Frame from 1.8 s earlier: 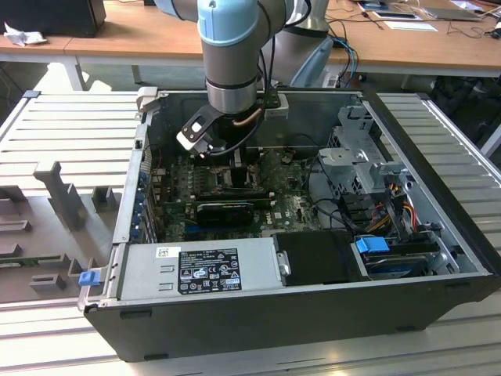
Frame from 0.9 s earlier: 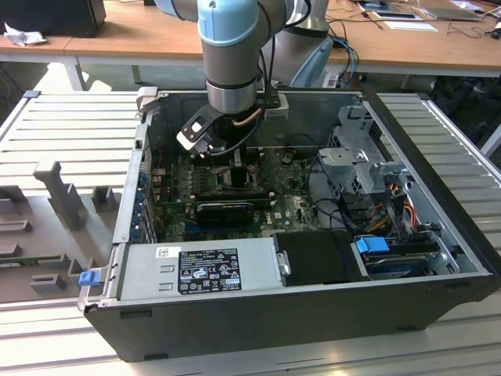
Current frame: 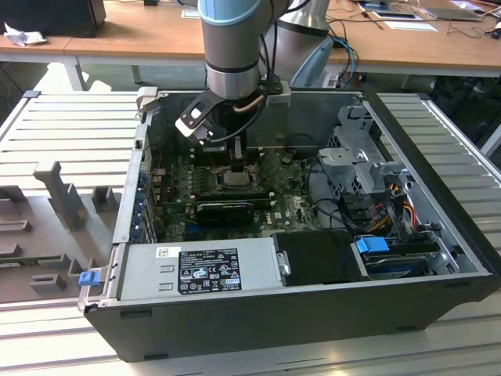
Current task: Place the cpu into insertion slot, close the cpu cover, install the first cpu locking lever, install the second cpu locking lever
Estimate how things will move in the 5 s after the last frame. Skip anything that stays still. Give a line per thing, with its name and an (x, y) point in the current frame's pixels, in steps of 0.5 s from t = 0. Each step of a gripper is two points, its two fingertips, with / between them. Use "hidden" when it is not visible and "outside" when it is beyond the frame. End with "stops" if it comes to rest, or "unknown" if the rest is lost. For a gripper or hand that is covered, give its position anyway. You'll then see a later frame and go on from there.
gripper: (238, 173)/(238, 172) (238, 171)/(238, 170) (240, 170)/(240, 170) (240, 169)/(240, 169) (240, 167)/(240, 167) (240, 166)/(240, 166) (241, 164)/(241, 164) (241, 161)/(241, 161) (243, 160)/(243, 160) stops

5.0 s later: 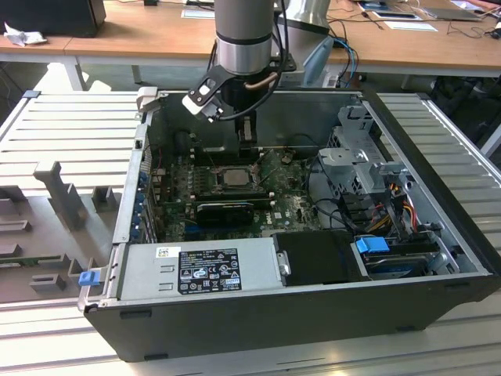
gripper: (245, 157)/(245, 157) (245, 155)/(245, 155) (246, 153)/(246, 152) (246, 151)/(246, 150) (246, 148)/(246, 148) (246, 146)/(246, 146) (246, 145)/(246, 144) (246, 144)/(246, 144) (246, 143)/(246, 142) (252, 142)/(252, 141) (260, 141)/(260, 141)

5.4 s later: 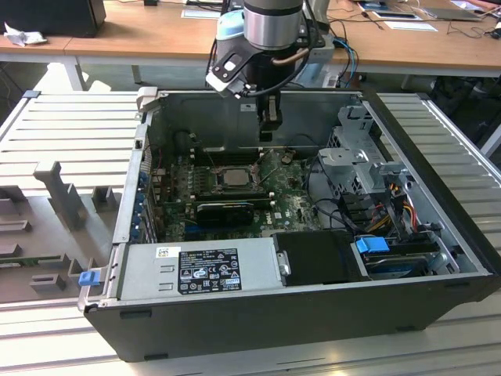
gripper: (266, 141)/(266, 141) (272, 141)/(272, 141) (275, 145)/(275, 145) (275, 148)/(275, 148) (277, 149)/(277, 149) (281, 151)/(281, 151) (284, 154)/(284, 154) (286, 159)/(286, 159) (285, 161)/(285, 161) (283, 161)/(283, 161) (280, 161)/(280, 161)

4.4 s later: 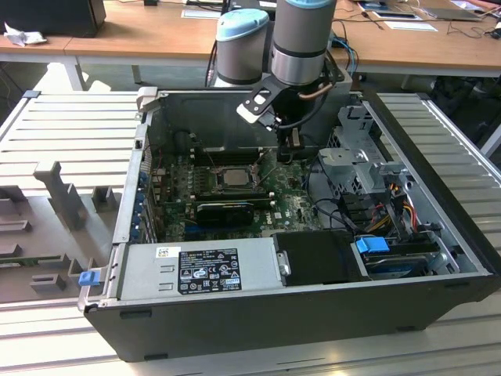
metal CPU socket cover: (258, 167) (257, 167) (257, 167) (256, 167) (255, 166) (255, 166) (254, 166) (254, 166) (253, 166) (251, 168) (245, 171)
metal CPU locking lever: (268, 175) (266, 174) (264, 173) (263, 172) (261, 172) (260, 171) (260, 171) (259, 170) stops
gripper: (283, 161)/(283, 161) (280, 161)/(280, 161) (277, 162)/(277, 161) (275, 162)/(274, 161) (273, 162)/(273, 161) (272, 162)/(272, 161) (271, 162)/(270, 162) (269, 162)/(269, 162) (266, 162)/(266, 162) stops

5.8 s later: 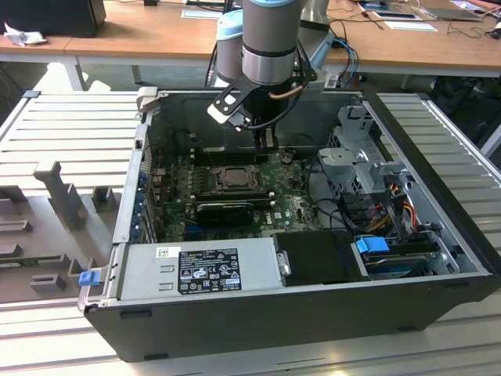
metal CPU locking lever: (254, 168) (251, 168) (249, 168) (247, 168) (244, 169) (243, 170) (242, 170) (241, 170) (237, 177) (234, 183) (234, 183)
gripper: (261, 162)/(261, 162) (258, 163)/(258, 162) (255, 163)/(255, 163) (250, 163)/(250, 163) (245, 163)/(245, 163) (242, 164)/(242, 163) (240, 164)/(240, 163) (240, 163)/(240, 163) (240, 161)/(240, 161) stops

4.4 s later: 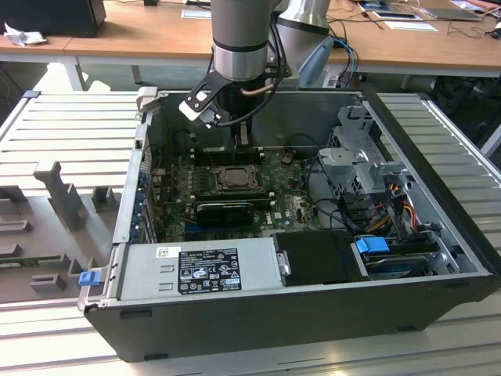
gripper: (240, 160)/(240, 160) (241, 158)/(240, 158) (241, 155)/(241, 155) (241, 151)/(241, 151) (241, 148)/(241, 148) (241, 146)/(241, 145) (242, 143)/(242, 142) (242, 136)/(242, 135) stops

